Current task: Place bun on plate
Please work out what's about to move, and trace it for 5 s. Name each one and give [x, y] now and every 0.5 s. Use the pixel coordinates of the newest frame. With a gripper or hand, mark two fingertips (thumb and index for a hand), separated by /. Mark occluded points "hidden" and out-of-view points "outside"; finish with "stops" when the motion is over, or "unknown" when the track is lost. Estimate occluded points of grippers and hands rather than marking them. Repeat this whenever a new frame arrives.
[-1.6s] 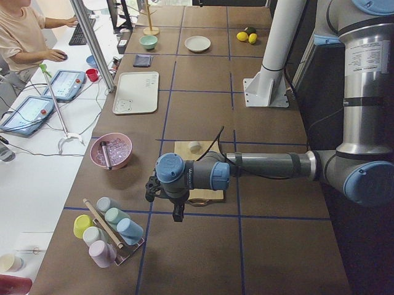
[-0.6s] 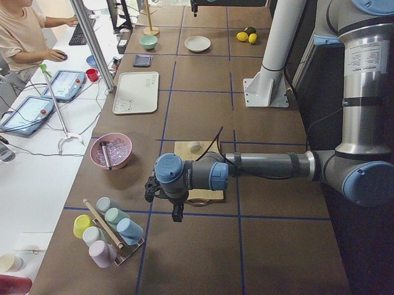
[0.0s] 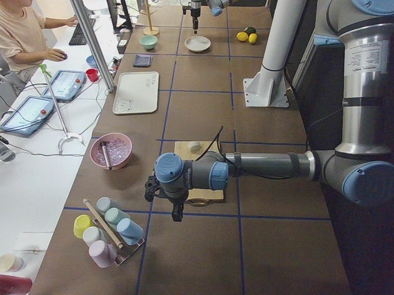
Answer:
cream round plate: [198, 44] [198, 44] [198, 45] [193, 50] [191, 59] [194, 76] [196, 87] stops
right gripper: [196, 34]/[196, 31] [196, 36]/[196, 34] [196, 38]/[196, 36] [192, 43]/[192, 41] [189, 52]/[189, 50] [193, 67]/[193, 65] [194, 74]/[193, 72] [187, 65]/[187, 63] [183, 60]/[182, 57] outside outside
hand on the left: [60, 52]/[67, 55] [60, 52]/[67, 55] [60, 52]/[67, 55] [60, 52]/[67, 55] [60, 52]/[67, 55] [60, 52]/[67, 55] [61, 50]/[68, 53] [64, 45]/[71, 47] [67, 42]/[73, 44] stops

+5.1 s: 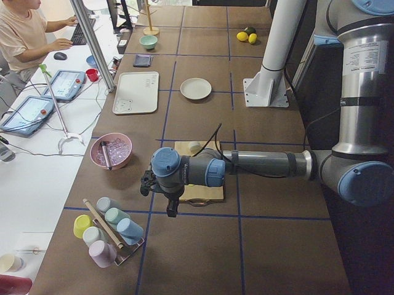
small white bun: [195, 146] hidden hidden hidden [194, 143] [191, 135] [188, 126] [190, 116] [193, 104] [197, 93] hidden
left gripper: [172, 217]/[172, 213] [167, 192]/[168, 188] [173, 173]/[174, 169] [187, 160]/[187, 155] [195, 148]/[195, 142] [192, 139]/[192, 134] [189, 130]/[189, 125] [191, 119]/[191, 114] [195, 107]/[195, 103] [199, 96]/[199, 92] [193, 103]/[194, 99]

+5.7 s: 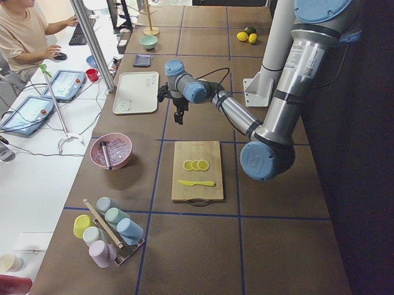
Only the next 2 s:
left gripper: [179, 124]/[181, 122] [168, 174]/[171, 171] [169, 206]/[173, 202] [174, 218]/[177, 214] [174, 223]/[176, 219]
hand on the left: [55, 49]/[62, 47] [58, 51]/[65, 53] [60, 52]/[67, 55] stops

